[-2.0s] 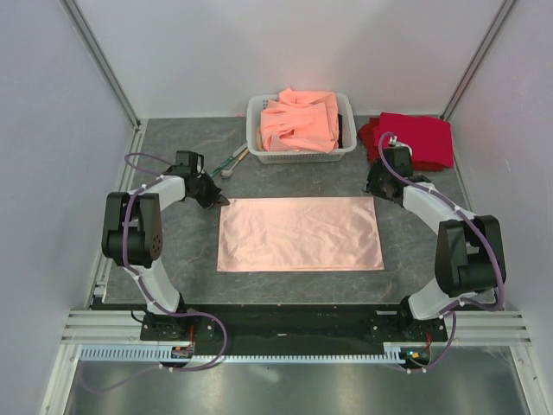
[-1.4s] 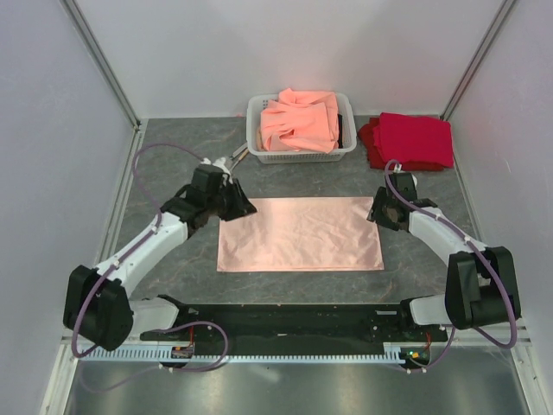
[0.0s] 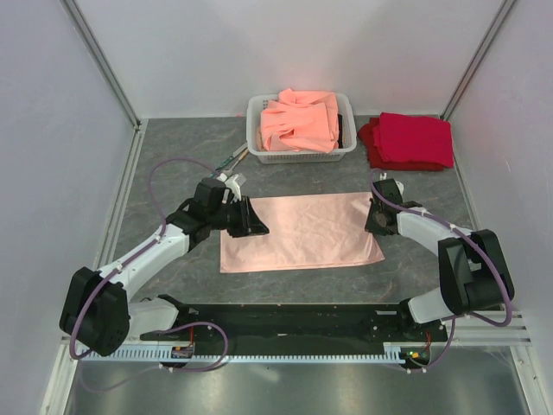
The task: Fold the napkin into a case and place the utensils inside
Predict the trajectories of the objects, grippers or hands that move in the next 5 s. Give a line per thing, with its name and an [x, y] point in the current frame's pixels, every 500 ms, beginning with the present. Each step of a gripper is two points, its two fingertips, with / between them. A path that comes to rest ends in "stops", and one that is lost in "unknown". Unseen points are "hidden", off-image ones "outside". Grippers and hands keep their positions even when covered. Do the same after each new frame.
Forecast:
peach cloth napkin: [300, 233] [314, 234] [323, 233] [305, 234] [293, 233] [287, 234] [283, 234] stops
robot's left gripper: [265, 231]/[268, 230] [260, 229]/[263, 228] [260, 232]/[262, 231] [253, 237]/[255, 236] [240, 246]/[241, 245] [242, 252]/[243, 251] [244, 254]/[245, 253] [246, 254]/[246, 254] [246, 254]/[246, 254] [237, 252]/[242, 249] [250, 246]/[251, 245]
robot's right gripper: [371, 231]/[371, 231] [389, 230]/[389, 230] [391, 220]/[391, 220] [330, 219]/[330, 219] [287, 226]/[287, 226] [270, 226]/[270, 226] [261, 228]/[261, 228] [258, 228]/[258, 228] [255, 231]/[255, 231] [246, 232]/[261, 234] [293, 245]/[302, 245]

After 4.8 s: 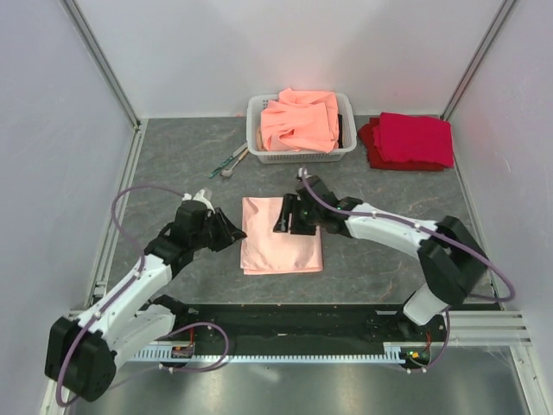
peach cloth napkin: [281, 235] [281, 235] [279, 243] [276, 246] [280, 250] [285, 255] stops
robot's left gripper: [242, 237]/[245, 235] [253, 253]/[254, 253] [287, 281]/[290, 280] [269, 249]/[270, 249] [273, 265]/[274, 265] [289, 269]/[294, 269] [245, 259]/[254, 256] [234, 275]/[244, 272] [239, 282]/[242, 281] [244, 281]/[244, 281] [242, 288]/[243, 288]
robot's right gripper: [276, 230]/[291, 232] [306, 254]/[311, 254] [303, 206]/[310, 205] [315, 242]/[316, 242] [328, 234]/[328, 234] [325, 211]/[335, 210] [322, 268]/[334, 269] [318, 293]/[325, 294] [319, 292]/[321, 293] [322, 290]/[322, 290] [325, 288]/[325, 288]

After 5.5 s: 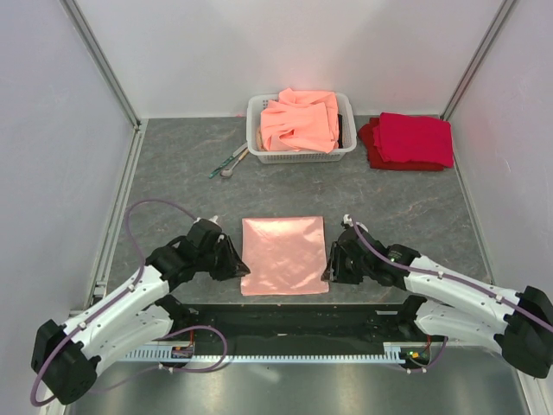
peach cloth napkin: [283, 256] [283, 258] [284, 258] [284, 258] [285, 257] [286, 255] [286, 255] [286, 255] [289, 253] [295, 248] [296, 247]
robot's left gripper: [245, 273]/[248, 271] [244, 290]/[244, 290] [254, 269]/[254, 269] [245, 287]/[245, 287] [246, 288]/[246, 288] [247, 286]/[248, 286] [259, 242]/[260, 241] [264, 225]/[264, 225] [265, 219]/[265, 219] [265, 211]/[268, 210] [270, 258]/[272, 257]
robot's right gripper: [322, 278]/[332, 279] [321, 289]/[323, 290] [295, 245]/[305, 244] [245, 232]/[248, 232] [242, 225]/[244, 226] [248, 210]/[250, 210] [278, 206]/[285, 205] [310, 216]/[313, 215] [322, 214]/[325, 214] [326, 213]/[342, 212] [332, 276]/[340, 277]

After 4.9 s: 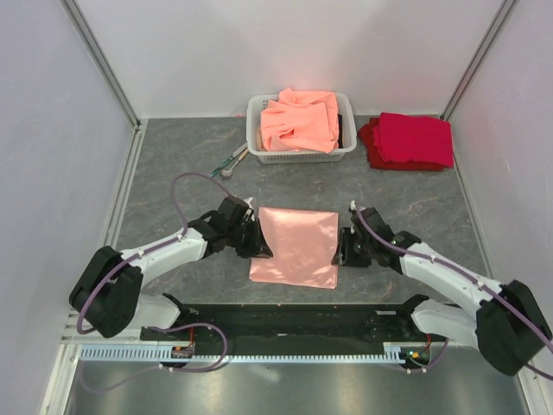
robot's left gripper: [269, 254]/[271, 254] [272, 258]/[273, 258] [272, 258]/[273, 258] [271, 258]/[273, 257] [264, 256]/[264, 256] [256, 267]/[256, 267] [254, 274]/[254, 274] [254, 275]/[254, 275] [254, 277]/[254, 277] [254, 277]/[254, 277] [247, 259]/[253, 256]
robot's right gripper: [332, 262]/[342, 263] [327, 289]/[333, 290] [329, 286]/[333, 287] [332, 286]/[332, 286] [329, 276]/[329, 276] [321, 265]/[321, 265] [289, 234]/[289, 234] [274, 225]/[274, 225] [268, 216]/[268, 216] [263, 216]/[263, 216] [260, 209]/[267, 211]

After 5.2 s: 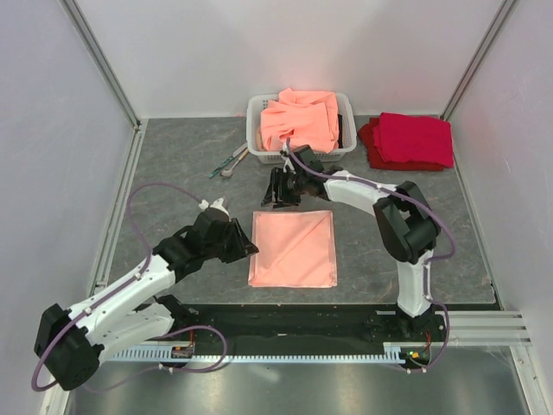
robot's left gripper: [252, 252]/[257, 250] [261, 263]/[263, 262] [255, 273]/[257, 272] [259, 265]/[261, 264] [257, 272]/[259, 272] [259, 269]/[261, 269] [257, 277]/[258, 277] [256, 280]/[257, 279] [255, 279]/[257, 279] [268, 263]/[270, 263] [265, 261]/[267, 261]
robot's right gripper: [263, 204]/[274, 206] [290, 230]/[298, 230] [305, 221]/[311, 222] [309, 209]/[315, 210] [322, 214]/[323, 214] [309, 209]/[315, 209] [280, 248]/[281, 248] [291, 243]/[291, 243] [306, 233]/[306, 233] [283, 250]/[284, 250] [292, 251]/[296, 251]

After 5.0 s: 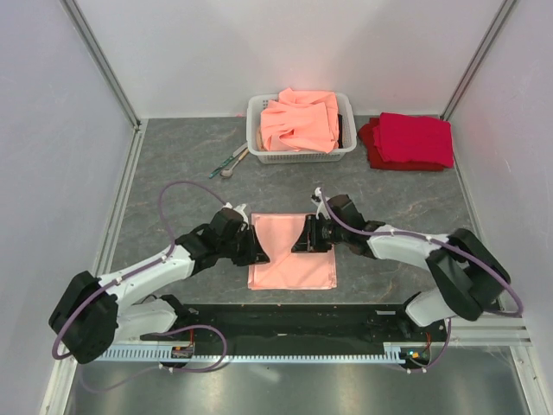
peach cloth napkin: [292, 252] [294, 251] [302, 248] [302, 247] [302, 247] [302, 248] [302, 250] [302, 250] [301, 252] stops
robot's left gripper: [266, 260]/[268, 260] [278, 276]/[280, 276] [293, 260]/[300, 260] [242, 231]/[249, 227] [241, 242]/[247, 239] [240, 244]/[246, 240] [239, 245]/[245, 241] [238, 247]/[249, 240] [244, 246]/[257, 236] [251, 245]/[258, 239] [254, 239]/[254, 239]
robot's right gripper: [293, 250]/[297, 250] [318, 270]/[322, 270] [335, 250]/[341, 252] [291, 266]/[306, 256] [281, 286]/[290, 278] [281, 289]/[290, 280] [282, 288]/[286, 284] [283, 283]/[283, 283] [276, 276]/[276, 276] stops

